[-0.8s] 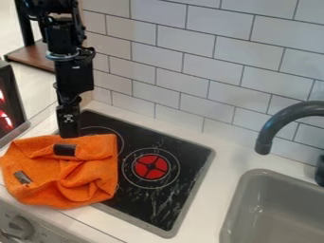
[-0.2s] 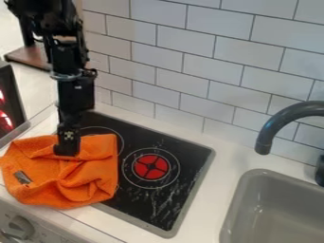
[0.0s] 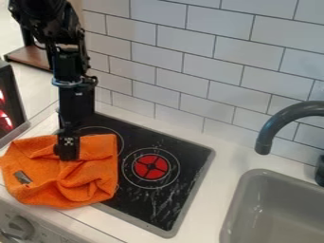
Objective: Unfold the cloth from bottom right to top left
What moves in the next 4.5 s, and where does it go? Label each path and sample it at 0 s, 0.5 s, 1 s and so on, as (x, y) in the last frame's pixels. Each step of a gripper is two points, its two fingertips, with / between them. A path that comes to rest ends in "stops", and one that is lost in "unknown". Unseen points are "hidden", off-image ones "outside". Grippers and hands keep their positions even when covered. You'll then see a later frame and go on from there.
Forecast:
orange cloth: (63, 169) (63, 169) (63, 170) (63, 171) (65, 167) (66, 162) (68, 159) (71, 159) stops
black robot gripper: (69, 160)/(75, 145) (72, 163)/(77, 149) (72, 164)/(75, 156) (73, 163)/(74, 158) (78, 145)/(79, 142) (84, 124)/(85, 121) (89, 113)/(91, 109) (95, 115)/(97, 112) (96, 117)/(98, 111) (96, 118)/(99, 111)

